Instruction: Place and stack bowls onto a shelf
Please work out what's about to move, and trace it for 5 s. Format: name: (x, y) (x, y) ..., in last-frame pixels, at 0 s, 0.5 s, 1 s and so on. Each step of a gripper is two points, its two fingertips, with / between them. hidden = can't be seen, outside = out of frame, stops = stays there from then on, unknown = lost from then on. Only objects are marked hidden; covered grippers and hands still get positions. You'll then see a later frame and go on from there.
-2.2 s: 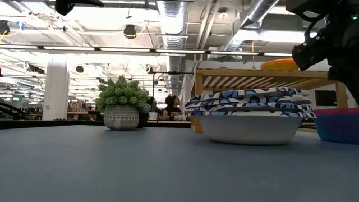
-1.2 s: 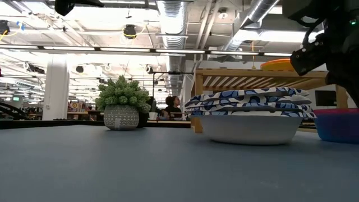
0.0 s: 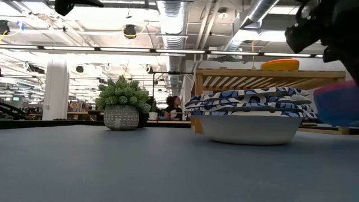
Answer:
pink plastic bowl: (341, 102) (338, 91) (330, 69) (297, 29) (274, 32) (269, 52) (281, 39) (284, 44) (279, 54) (279, 58) (280, 61)
teal plastic bowl: (342, 107) (342, 119) (346, 127) (357, 121) stops
robot's right gripper: outside (353, 69)/(353, 69) (343, 57)/(343, 57) (286, 7)/(286, 7) (270, 33)/(270, 33) (266, 46)/(266, 46) (275, 32)/(276, 32) (284, 35)/(284, 35) (275, 50)/(275, 50) (275, 51)/(276, 51) (279, 55)/(279, 55)

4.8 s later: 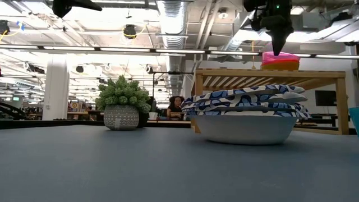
teal plastic bowl: (357, 121) (357, 121) (357, 121) (357, 121) (357, 121) (358, 121) (358, 111) (349, 66) (301, 19) (277, 11) (270, 14)
robot's right gripper: (278, 55)/(279, 55) (279, 55)/(280, 55) (283, 34)/(287, 38) (323, 9)/(324, 19) outside outside outside outside outside outside (261, 9)/(261, 9)

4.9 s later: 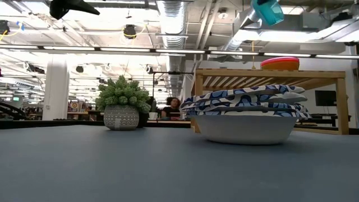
teal plastic bowl: (268, 10) (281, 28) (283, 44) (282, 46) (281, 49) (280, 51) (280, 52) (279, 57) (280, 61) stops
robot's right gripper: (258, 3)/(258, 4) (270, 30)/(270, 30) (275, 46)/(275, 46) (277, 52)/(277, 52) (278, 54)/(278, 54) (278, 54)/(278, 54) (277, 54)/(278, 54) (279, 52)/(282, 52) (275, 46)/(278, 47) (265, 16)/(268, 24) (289, 13)/(281, 26)

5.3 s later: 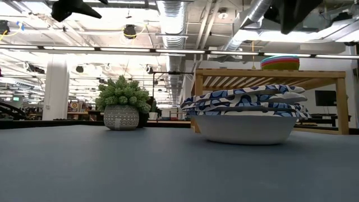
blue-patterned paper bowl: (243, 101) (243, 101) (243, 101) (243, 101) (243, 101) (240, 101) (238, 95) (236, 81) (232, 62) (228, 44) (228, 56)
robot's right gripper: (300, 20)/(287, 33) (301, 31)/(284, 41) (312, 57)/(289, 62) (306, 76)/(284, 79) (302, 88)/(280, 89) (291, 91)/(278, 91) (287, 92)/(287, 92) (276, 34)/(276, 34) outside (233, 22)/(233, 22) (234, 51)/(234, 51)

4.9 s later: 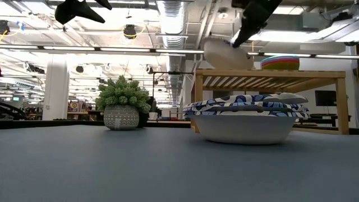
blue-patterned paper bowl: (228, 55) (227, 62) stops
blue-patterned paper bowl: (245, 109) (245, 109) (245, 109) (245, 109) (245, 109) (245, 109) (245, 109) (245, 109) (244, 110) (243, 98) (230, 54)
robot's right gripper: (235, 46)/(235, 46) (234, 57)/(234, 57) (228, 35)/(229, 36) outside/(249, 10) (296, 34)/(273, 45) (299, 71)/(273, 79) (295, 87)/(271, 93) (293, 100)/(271, 104) (286, 101)/(275, 103) (283, 98)/(282, 98) (273, 13)/(272, 14)

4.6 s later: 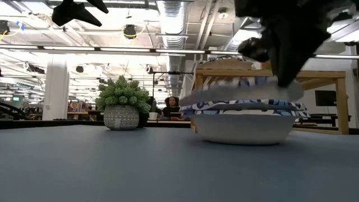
blue-patterned paper bowl: (242, 95) (227, 44) (216, 9) (222, 44) (224, 51) (227, 58) (230, 62) stops
robot's right gripper: (281, 86)/(281, 86) outside outside (232, 29)/(232, 29) (236, 48)/(236, 48) (237, 43)/(237, 42) (236, 26)/(236, 29) (269, 11)/(257, 21) (308, 59)/(284, 67) (316, 96)/(288, 100) (306, 99)/(283, 101)

